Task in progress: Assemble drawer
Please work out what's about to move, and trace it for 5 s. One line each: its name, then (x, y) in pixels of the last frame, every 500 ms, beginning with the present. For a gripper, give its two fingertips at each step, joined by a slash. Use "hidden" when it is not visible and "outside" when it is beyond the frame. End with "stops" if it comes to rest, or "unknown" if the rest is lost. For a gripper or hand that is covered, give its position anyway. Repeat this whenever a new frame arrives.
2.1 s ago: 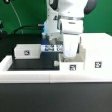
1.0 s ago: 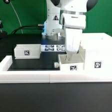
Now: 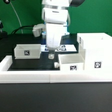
white drawer with round knob: (72, 64) (72, 64) (73, 64) (75, 63) (76, 63) stops
gripper: (51, 57)/(50, 52) (47, 62)/(47, 56) (53, 65)/(52, 58) (57, 65)/(58, 58) (57, 65)/(59, 58) (55, 66)/(56, 59) (56, 67)/(56, 60) (57, 67)/(57, 60) (57, 67)/(58, 60) (55, 67)/(54, 60) (62, 67)/(62, 59)

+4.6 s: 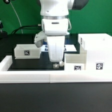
white drawer with round knob: (76, 64) (77, 64) (77, 64) (77, 64) (77, 64) (77, 64) (77, 64) (77, 64) (79, 64) (81, 64) (81, 64)
gripper: (56, 67)/(55, 60) (62, 67)/(62, 59) (61, 67)/(62, 59) (55, 66)/(55, 59) (57, 65)/(58, 58) (58, 66)/(60, 58) (50, 67)/(50, 59) (54, 67)/(53, 58) (62, 66)/(61, 57) (66, 66)/(65, 57) (64, 66)/(63, 57)

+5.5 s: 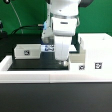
white drawer with round knob: (81, 63) (81, 64) (86, 64) (91, 64) stops
gripper: (60, 64)/(60, 56) (57, 66)/(56, 57) (65, 66)/(64, 57) (72, 65)/(70, 56) (56, 65)/(56, 57) (42, 55)/(44, 48) (36, 52)/(39, 46) (30, 51)/(40, 46) (29, 44)/(43, 43) (27, 47)/(43, 46) (29, 48)/(44, 48)

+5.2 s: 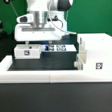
white drawer with round knob: (28, 51) (28, 51) (28, 51) (28, 51) (28, 51) (34, 46) (47, 42) (53, 42) (56, 45) (58, 47) (60, 47)
gripper: (30, 50)/(45, 50) (32, 53)/(46, 52) (36, 53)/(42, 52) (39, 53)/(40, 53) (39, 53)/(40, 53) (44, 46)/(45, 46) (59, 42)/(60, 42) (63, 42)/(64, 42) (60, 44)/(61, 44) (57, 46)/(58, 46) (56, 47)/(56, 46)

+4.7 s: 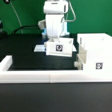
white drawer with round knob: (59, 47) (61, 48) (64, 50) (65, 53) (66, 52) (70, 52) (72, 52) (74, 52) (76, 52) stops
gripper: (57, 46)/(57, 46) (56, 47)/(56, 47) (58, 48)/(58, 48) (59, 51)/(59, 51) (60, 51)/(60, 50) (62, 51)/(62, 50) (66, 51)/(66, 50) (66, 51)/(66, 50) (69, 51)/(69, 51) (69, 51)/(69, 49) (67, 43)/(66, 39)

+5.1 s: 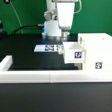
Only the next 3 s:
white drawer with round knob: (77, 53) (77, 53) (77, 53) (80, 53) (86, 53) (91, 53) (91, 53)
gripper: (64, 41)/(64, 38) (48, 44)/(47, 40) (46, 54)/(46, 49) (56, 56)/(58, 50) (66, 56)/(67, 50) (71, 56)/(72, 50) (72, 56)/(73, 50)

